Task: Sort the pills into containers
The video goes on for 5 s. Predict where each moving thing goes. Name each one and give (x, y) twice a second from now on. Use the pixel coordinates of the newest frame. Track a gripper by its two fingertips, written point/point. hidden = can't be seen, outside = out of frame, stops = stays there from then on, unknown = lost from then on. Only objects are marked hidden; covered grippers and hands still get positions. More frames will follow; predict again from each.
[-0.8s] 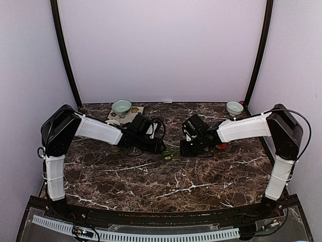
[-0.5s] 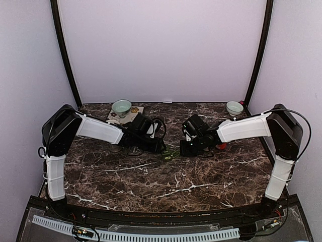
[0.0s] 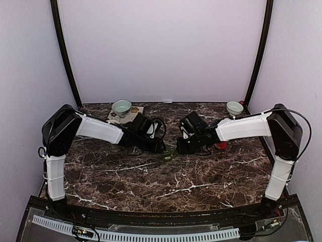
robot's left gripper: (157, 147)/(165, 148) (157, 147)/(165, 148) (157, 147)/(165, 148) (157, 147)/(165, 148) (157, 147)/(165, 148) (157, 147)/(165, 148) (157, 147)/(165, 148) (157, 144)/(166, 145) (155, 132)/(165, 133) (130, 103)/(142, 105) (97, 98)/(111, 99)
robot's right gripper: (177, 151)/(181, 150) (172, 151)/(176, 151) (169, 155)/(175, 155) (167, 156)/(173, 156) (164, 156)/(171, 156) (164, 156)/(170, 156) (163, 156)/(169, 157) (163, 156)/(171, 156) (164, 150)/(173, 150) (185, 128)/(194, 127) (227, 115)/(239, 115)

